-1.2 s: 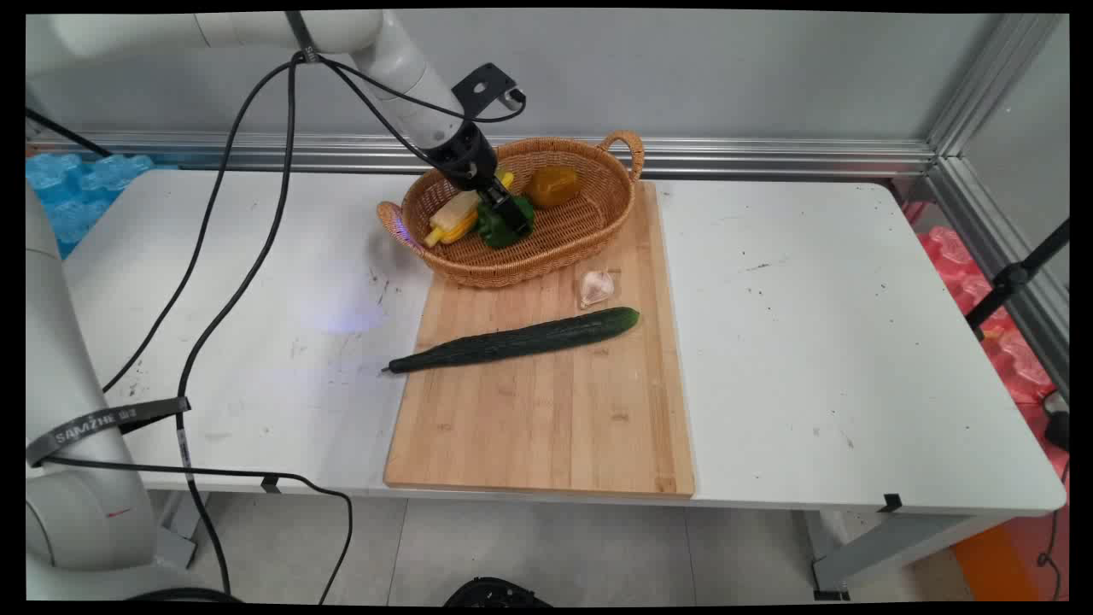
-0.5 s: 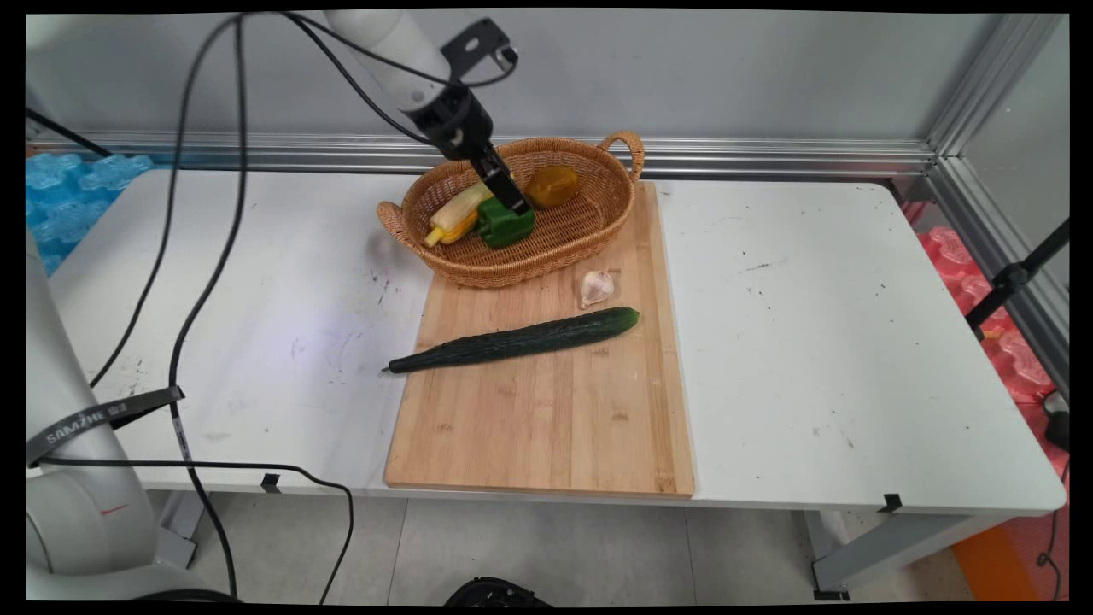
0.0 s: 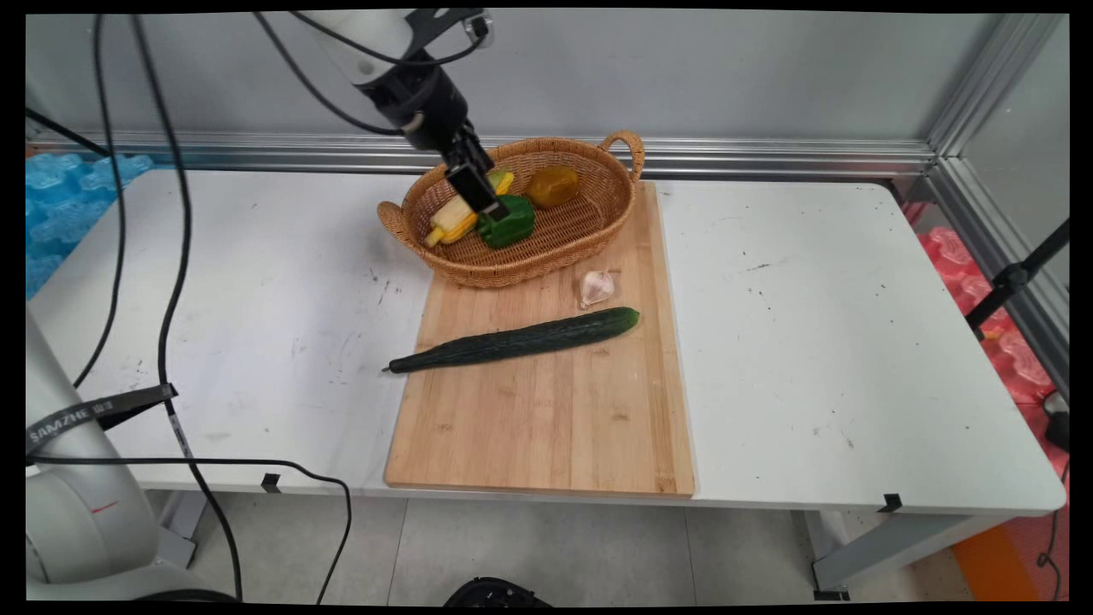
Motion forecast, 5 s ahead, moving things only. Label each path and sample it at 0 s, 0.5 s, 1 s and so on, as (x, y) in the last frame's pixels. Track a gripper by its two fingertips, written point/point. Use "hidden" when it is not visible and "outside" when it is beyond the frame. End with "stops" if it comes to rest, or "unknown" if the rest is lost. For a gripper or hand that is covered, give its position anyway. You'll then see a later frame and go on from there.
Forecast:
dark green cucumber: (517, 342) (517, 342) (517, 342) (517, 342) (517, 342) (517, 342) (519, 334) (528, 267) (538, 211) (542, 213) (547, 216)
robot gripper: (500, 217)/(490, 188) (483, 269)/(479, 229) (498, 318)/(492, 276) (513, 351)/(506, 307) (524, 373)/(515, 328) (520, 367)/(514, 331) (516, 351)/(511, 321) (526, 284)/(519, 256) (536, 229)/(527, 202) (541, 230)/(532, 205) (546, 230)/(537, 207)

